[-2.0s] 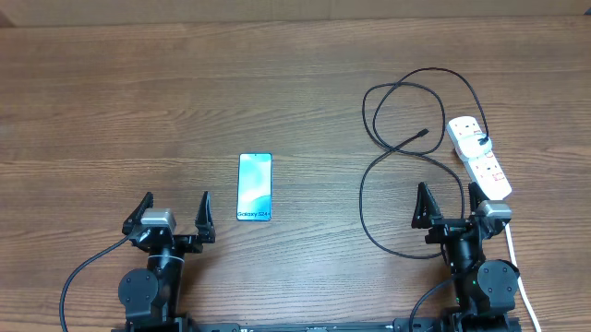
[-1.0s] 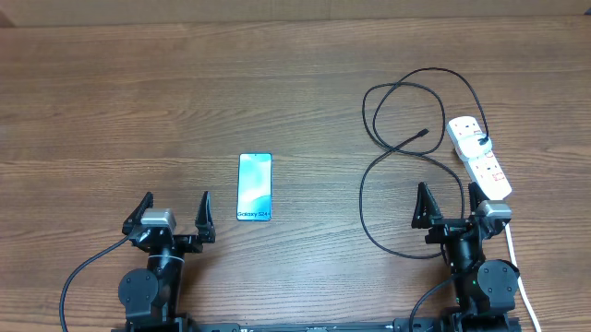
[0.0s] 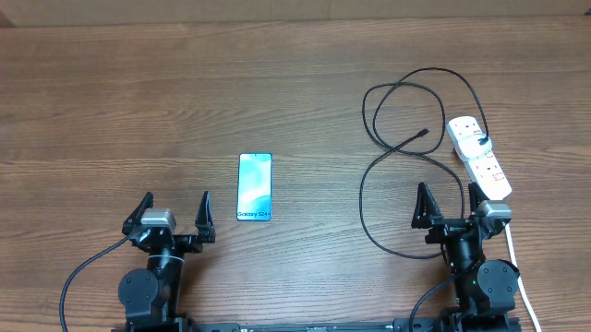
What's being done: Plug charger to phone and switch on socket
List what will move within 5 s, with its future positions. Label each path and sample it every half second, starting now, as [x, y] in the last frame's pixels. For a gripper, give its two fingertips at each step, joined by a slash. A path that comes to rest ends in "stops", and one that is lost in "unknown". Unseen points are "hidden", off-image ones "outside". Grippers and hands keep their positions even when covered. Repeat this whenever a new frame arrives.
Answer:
robot's left gripper: [152, 194]/[201, 194] [152, 194]/[201, 194] [131, 191]/[185, 186] [170, 187]/[216, 195] [155, 181]/[206, 188] [178, 160]/[226, 157] [217, 163]/[268, 164] [228, 163]/[273, 164] [222, 174]/[264, 171] [233, 181]/[274, 182] [234, 181]/[274, 182]

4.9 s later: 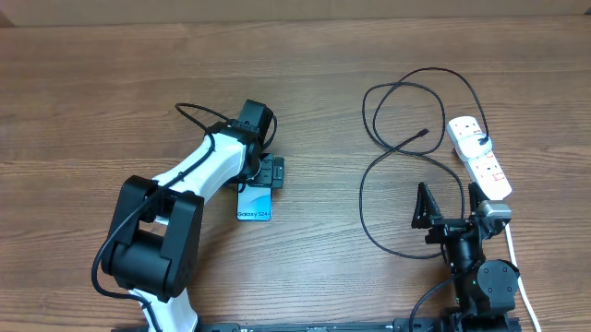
blue-screen smartphone: [255, 187] [255, 187] [255, 187] [254, 187] [257, 188] [268, 188] [288, 187] [304, 183] [311, 177] stops
robot's left gripper: [234, 179]/[275, 180] [232, 187]/[273, 186] [235, 185]/[272, 184] [238, 185]/[270, 184] [241, 186]/[268, 184] [252, 186]/[276, 182] [278, 193]/[297, 187] [305, 181]/[315, 171] [310, 181]/[316, 163] stops

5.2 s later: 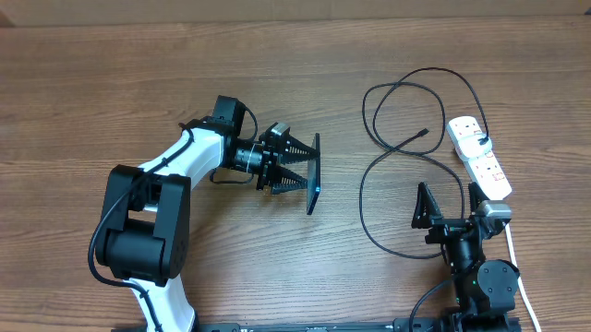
blue-screen smartphone: [313, 174] [311, 175] [309, 165] [307, 155] [300, 152] [289, 154] [283, 156] [286, 156] stops
robot's left gripper: [311, 180]/[317, 159] [305, 181]/[315, 163] [304, 173]/[315, 158] [303, 158]/[315, 146] [282, 152]/[300, 144] [270, 157]/[291, 149] [269, 158]/[290, 148] [270, 161]/[289, 144] stops
robot's right gripper: [424, 185]/[470, 185] [424, 185]/[470, 185] [424, 185]/[470, 185] [424, 185]/[470, 185] [424, 185]/[470, 185] [403, 194]/[433, 188] [374, 229]/[386, 212] [374, 219]/[391, 203] [328, 222]/[351, 204] [301, 201]/[329, 185] [280, 176]/[307, 166]

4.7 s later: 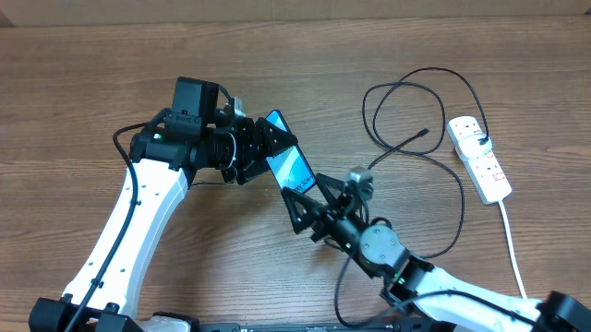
blue-screen smartphone: [288, 156] [288, 156] [291, 157] [294, 158] [296, 160] [291, 163] [286, 165] [294, 160] [304, 160] [302, 174] [299, 185]
robot's left gripper: [272, 162]/[290, 144] [272, 162]/[290, 144] [272, 162]/[290, 144] [277, 165]/[296, 147] [280, 167]/[299, 148] [278, 166]/[297, 148] [275, 165]/[305, 137] [235, 159]/[263, 136] [173, 214]/[217, 202] [182, 218]/[208, 195] [256, 197]/[254, 173]
robot's right gripper: [288, 189]/[317, 177] [281, 175]/[305, 166] [280, 173]/[300, 166] [281, 173]/[297, 167] [286, 172]/[294, 169] [289, 171]/[292, 170] [284, 172]/[284, 172] [312, 159]/[312, 159] [308, 172]/[308, 172] [307, 182]/[307, 182] [304, 188]/[304, 188]

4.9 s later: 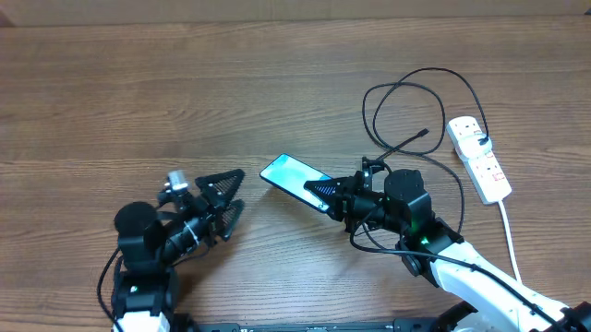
blue-screen smartphone: [301, 184] [292, 189] [284, 193] [282, 194] [278, 192] [275, 206] [275, 220] [277, 222] [278, 223] [281, 220] [262, 199]
robot's left gripper: [245, 201]/[244, 175] [283, 203]/[283, 180] [281, 194]/[281, 185] [279, 188]/[279, 188] [273, 186]/[273, 186] [266, 203]/[266, 203] [270, 215]/[270, 215] [272, 217]/[272, 217] [273, 217]/[273, 217] [274, 218]/[274, 218] [268, 196]/[268, 196]
robot's right gripper: [307, 187]/[307, 187] [291, 192]/[291, 192] [288, 198]/[288, 198] [288, 199]/[288, 199] [285, 202]/[288, 213] [299, 191]/[321, 210] [388, 132]/[415, 153] [404, 128]/[423, 143] [405, 134]/[418, 146] [408, 141]/[408, 141] [400, 128]/[400, 128]

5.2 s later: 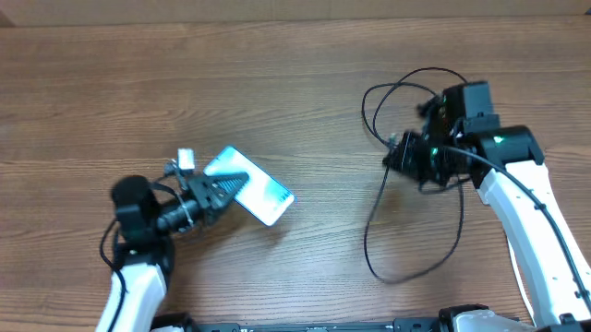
blue-screen smartphone: [249, 185] [252, 179] [254, 172] [256, 167] stops
black charger cable: [416, 160] [410, 167] [405, 174] [401, 180] stops
robot's left gripper: [247, 179]/[247, 179] [255, 162]/[255, 162] stops
robot's right gripper: [385, 166]/[385, 166] [329, 241]/[329, 241] [312, 251]/[312, 251] [306, 243]/[306, 243] [303, 239]/[303, 239] [300, 237]/[300, 237] [300, 236]/[300, 236] [299, 236]/[299, 236] [295, 234]/[295, 234] [296, 228]/[296, 228] [293, 218]/[293, 218]

